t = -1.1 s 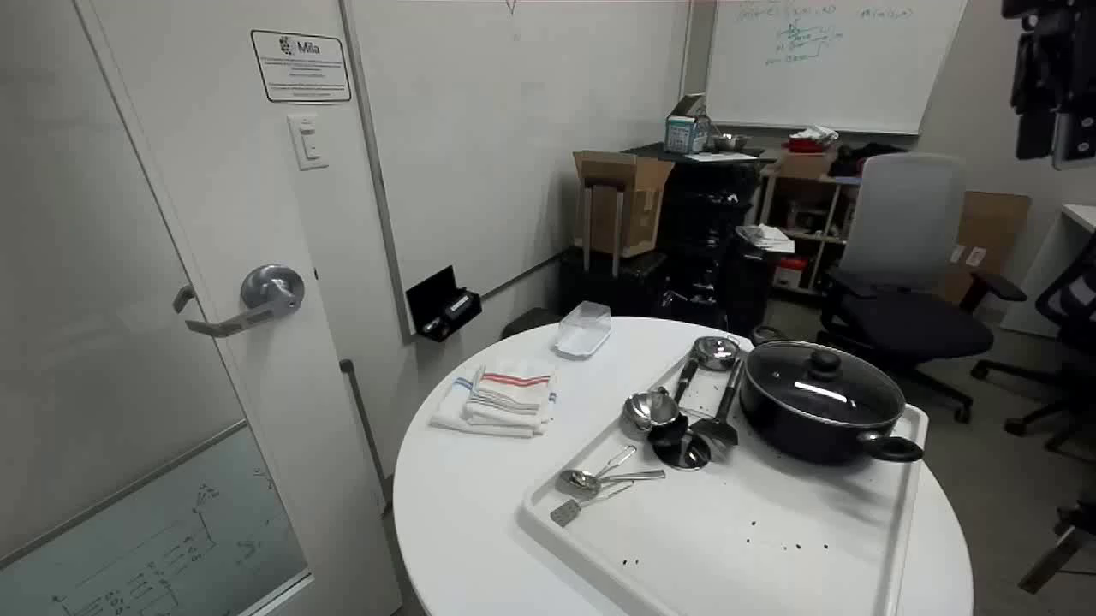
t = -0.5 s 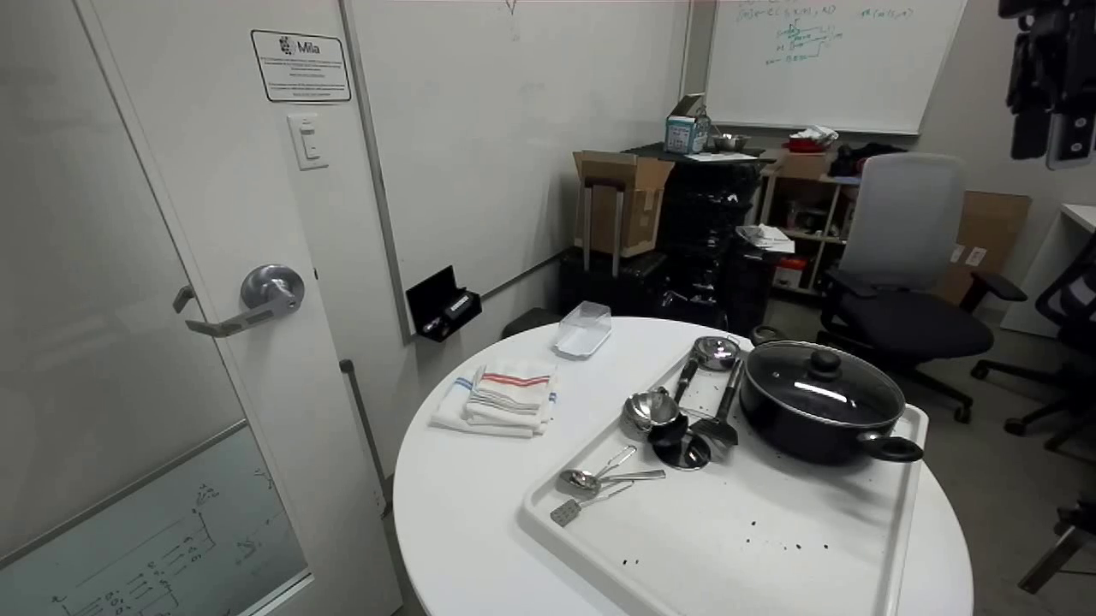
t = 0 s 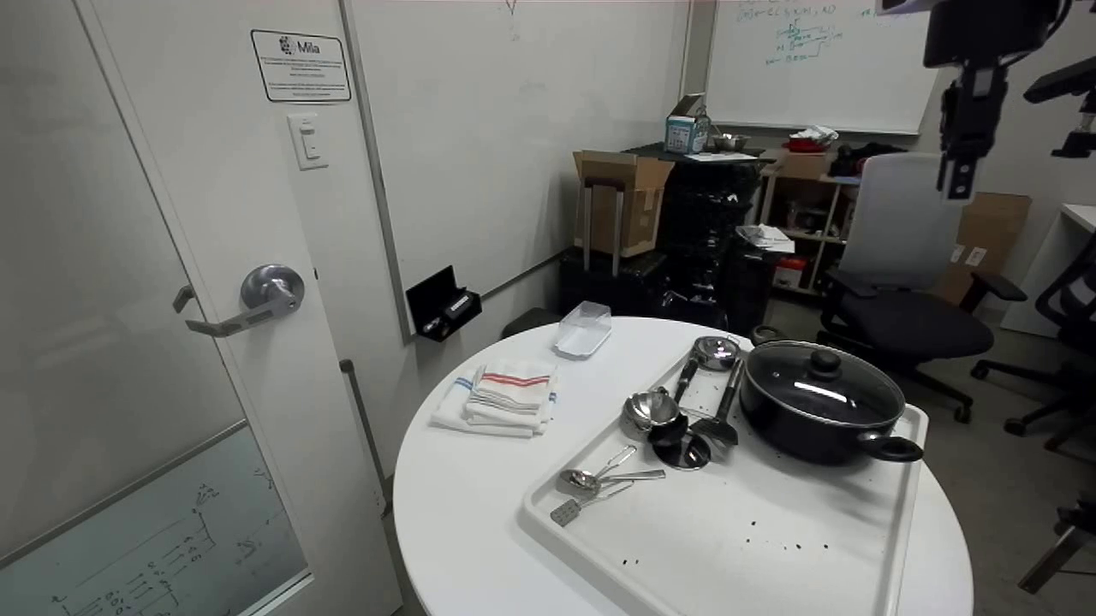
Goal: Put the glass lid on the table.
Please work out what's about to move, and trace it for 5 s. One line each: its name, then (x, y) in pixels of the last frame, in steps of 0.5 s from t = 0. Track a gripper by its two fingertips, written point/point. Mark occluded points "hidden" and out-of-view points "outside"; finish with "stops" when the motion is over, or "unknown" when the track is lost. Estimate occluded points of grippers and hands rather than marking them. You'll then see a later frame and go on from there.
gripper: (948, 189)/(953, 203) (875, 255)/(852, 272) (831, 295)/(793, 308) (835, 310)/(793, 323) (856, 318)/(814, 334) (863, 338)/(821, 356) (856, 344)/(815, 363) (846, 347)/(806, 365) (836, 355)/(804, 369) (829, 356)/(808, 366) (826, 352)/(806, 362)

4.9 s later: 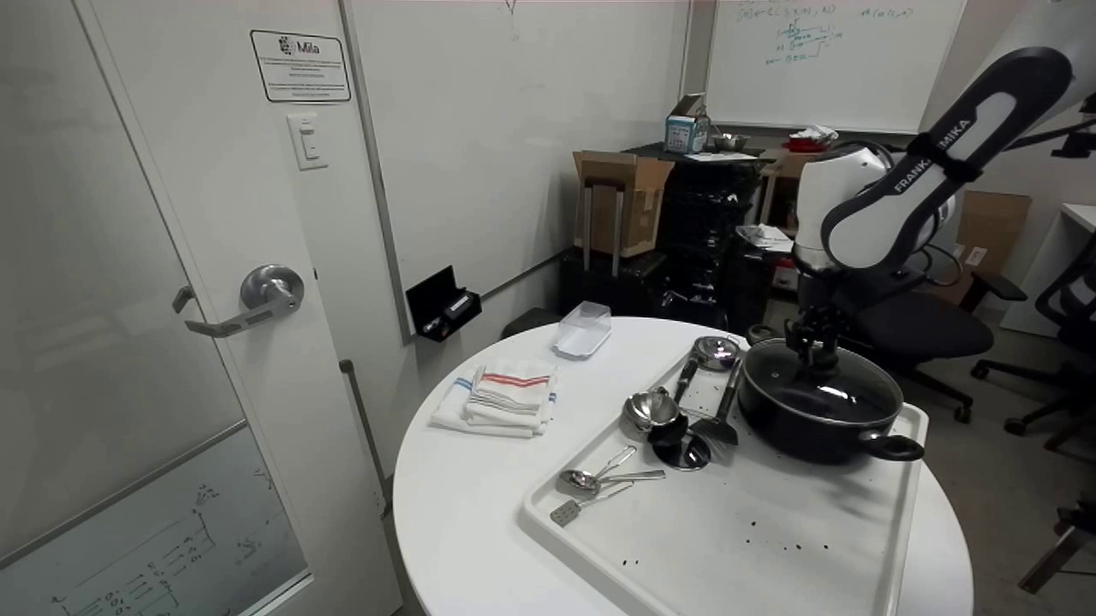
glass lid with black knob: (822, 380) (816, 372) (808, 373) (807, 397) (801, 435) (795, 473) (789, 512) (766, 519) (752, 525) (757, 534) (757, 536)
gripper: (827, 355)/(807, 364) (820, 345)/(801, 354) (814, 343)/(796, 353) (807, 364)/(791, 376) (804, 404)/(792, 422) (800, 440)/(792, 463) (781, 467)/(774, 492) (759, 476)/(751, 501) (749, 485)/(742, 511) (750, 494)/(743, 520) (753, 482)/(742, 523)

